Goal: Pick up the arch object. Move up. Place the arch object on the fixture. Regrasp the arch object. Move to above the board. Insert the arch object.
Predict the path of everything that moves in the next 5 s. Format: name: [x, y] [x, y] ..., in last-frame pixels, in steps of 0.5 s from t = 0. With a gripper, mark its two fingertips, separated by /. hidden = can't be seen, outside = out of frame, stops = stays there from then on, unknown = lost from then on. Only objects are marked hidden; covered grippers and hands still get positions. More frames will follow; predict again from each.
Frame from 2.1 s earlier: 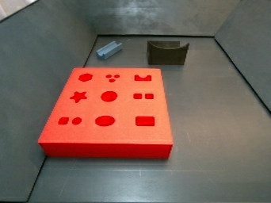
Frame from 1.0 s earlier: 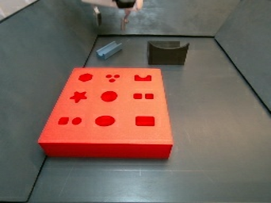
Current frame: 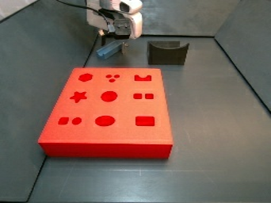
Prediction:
blue arch block: [109, 50] [108, 50] [108, 50] [107, 48] [105, 37] [104, 22] [101, 6] [109, 5] [125, 12] [140, 20] [156, 5]
gripper: [123, 52]/[105, 46] [119, 51]/[110, 48] [119, 51]/[110, 48] [118, 49]/[109, 46] [117, 37]/[108, 34] [117, 23]/[108, 21] [115, 5]/[105, 4] [122, 6]/[110, 5] [136, 15]/[123, 15] [148, 21]/[135, 22] [162, 8]/[150, 8]

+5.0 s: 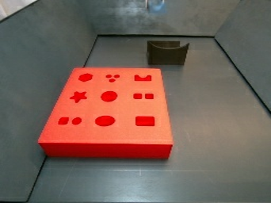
blue arch block: [156, 5] [163, 1] [170, 2] [169, 22] [169, 39] [168, 41] [168, 44] stops
gripper: [162, 8]/[150, 8] [169, 3]/[157, 3] [175, 7]/[163, 7] [172, 29]/[161, 29] [172, 48]/[161, 47] [178, 51]/[155, 51] [182, 36]/[158, 36] [185, 21]/[159, 21] [192, 6]/[162, 5] [194, 2]/outside [193, 2]/outside

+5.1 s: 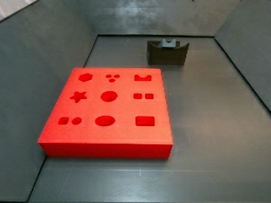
blue arch block: [168, 45] [168, 45] [168, 45] [168, 45] [168, 45] [168, 45] [168, 45] [168, 45] [171, 35] [176, 14] [179, 2]
gripper: [193, 1]/outside outside outside outside outside [182, 19]/[155, 18] [179, 35]/[154, 35] [179, 45]/[155, 46] [177, 36]/[165, 35] [183, 14]/[171, 13] outside

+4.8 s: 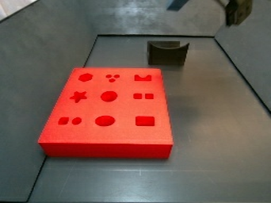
blue arch block: [179, 2] hidden hidden hidden hidden [130, 3] [133, 24] [136, 49] [142, 57] [144, 63] [144, 70]
gripper: outside outside outside outside outside outside [145, 19]/[125, 18] [146, 42]/[129, 42] [151, 53]/[135, 53] [154, 56]/[138, 56] [152, 71]/[137, 71]

